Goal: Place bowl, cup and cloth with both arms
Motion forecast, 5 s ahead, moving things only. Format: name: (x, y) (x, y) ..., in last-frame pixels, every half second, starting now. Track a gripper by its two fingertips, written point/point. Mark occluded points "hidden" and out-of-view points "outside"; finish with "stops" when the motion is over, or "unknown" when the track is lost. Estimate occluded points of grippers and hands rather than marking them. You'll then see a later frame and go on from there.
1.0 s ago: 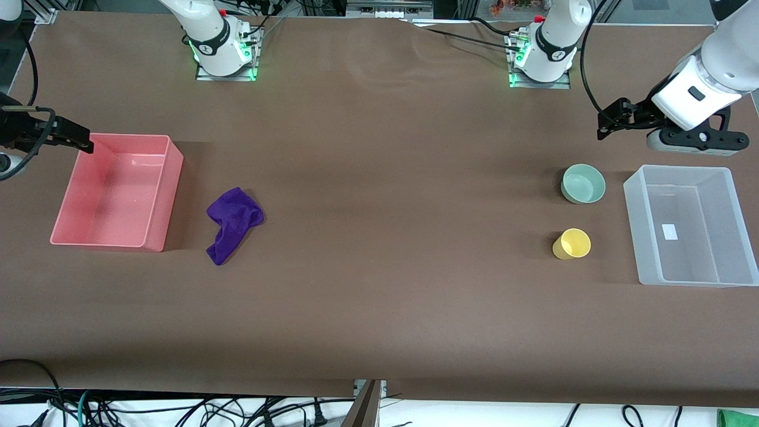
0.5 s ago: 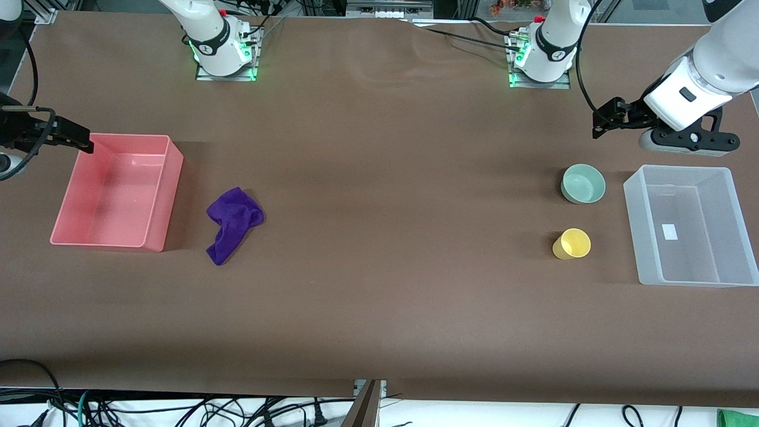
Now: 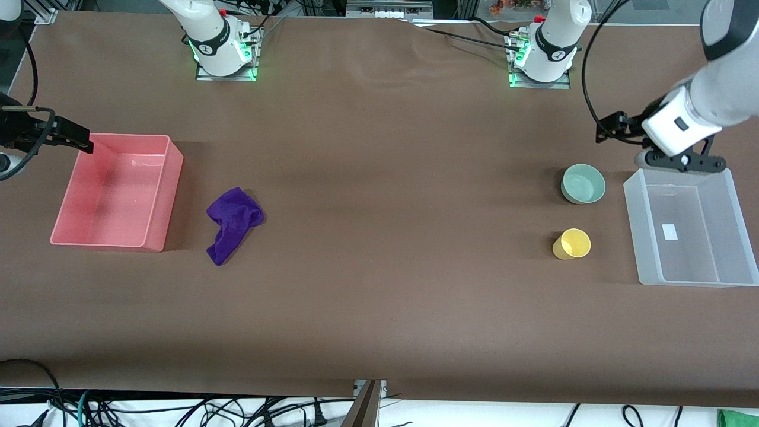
green bowl: (584, 184) (584, 184) (584, 184) (582, 184) (598, 180) (648, 186) (682, 208) (675, 217) hidden hidden hidden
yellow cup: (572, 244) (572, 244) (572, 244) (572, 244) (572, 244) (572, 244) (572, 244) (571, 244) (571, 244) (571, 244) (588, 239)
purple cloth: (234, 223) (234, 223) (234, 223) (234, 223) (234, 223) (220, 221) (166, 207) (109, 186) (120, 186) (131, 186) (138, 186)
robot's left gripper: (600, 138)/(642, 143) (614, 169)/(648, 188) (594, 191)/(619, 213) (583, 192)/(595, 205) (598, 196)/(599, 197) (689, 200)/(690, 201) (696, 225)/(698, 227) (699, 220)/(721, 240) (621, 233)/(649, 251) (580, 247)/(597, 255) (586, 247)/(587, 248)
robot's right gripper: (40, 150)/(89, 149) (40, 151)/(90, 149) (91, 178)/(134, 174) (186, 226)/(219, 221) (213, 227)/(238, 224) (225, 226)/(229, 225) (152, 202)/(155, 201) (92, 175)/(95, 174) (106, 173)/(116, 171) (72, 186)/(107, 175) (84, 170)/(125, 163)

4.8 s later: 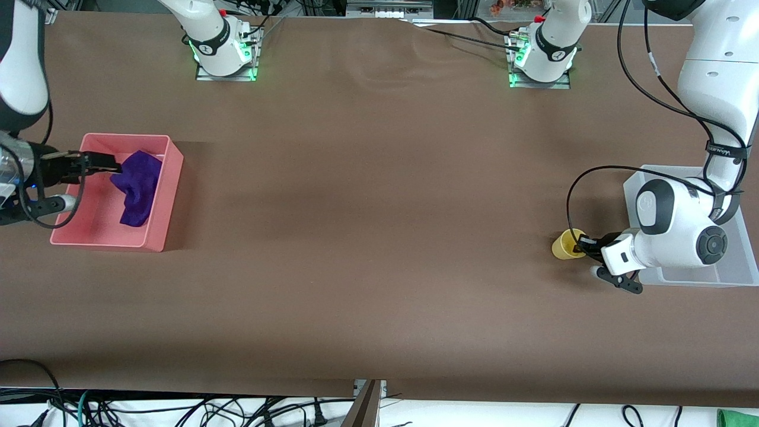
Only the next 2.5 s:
yellow cup: (570, 244) (618, 230) (666, 216) (682, 211) stops
robot's left gripper: (575, 248)/(580, 250) (636, 228)/(637, 229) (706, 203)/(710, 205) (684, 203)/(710, 221) (631, 202)/(669, 220) (602, 178)/(649, 187)
robot's right gripper: (81, 178)/(120, 168) (49, 161)/(96, 155) (38, 153)/(88, 149) (43, 155)/(92, 151) stops

